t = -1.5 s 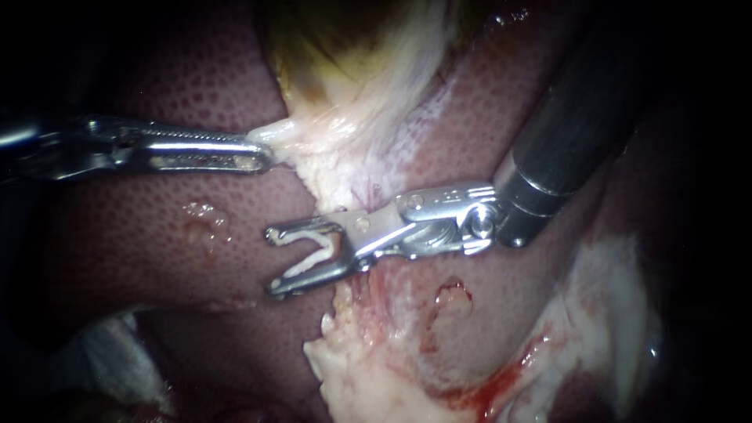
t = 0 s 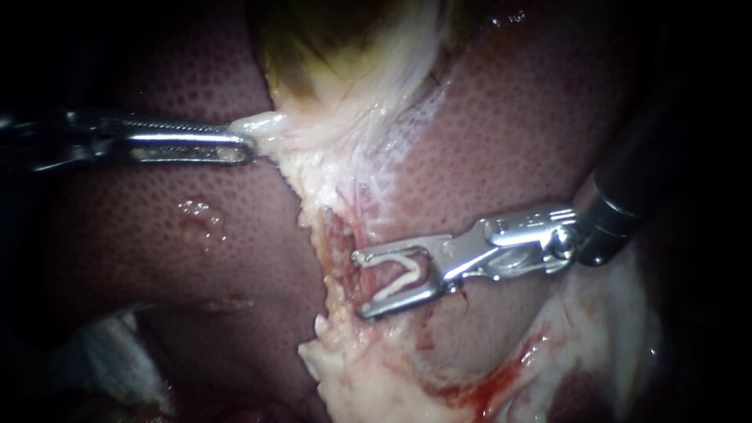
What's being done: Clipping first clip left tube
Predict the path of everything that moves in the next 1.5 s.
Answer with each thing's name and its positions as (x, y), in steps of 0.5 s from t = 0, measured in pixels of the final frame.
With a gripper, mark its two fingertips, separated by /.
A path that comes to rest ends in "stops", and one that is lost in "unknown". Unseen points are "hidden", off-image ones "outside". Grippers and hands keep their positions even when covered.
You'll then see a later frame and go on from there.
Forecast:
white surgical clip: (396, 273) (363, 289) (339, 306) (333, 309)
right gripper: (355, 257)/(361, 313) (323, 273)/(329, 329) (300, 289)/(306, 344) (293, 293)/(298, 347)

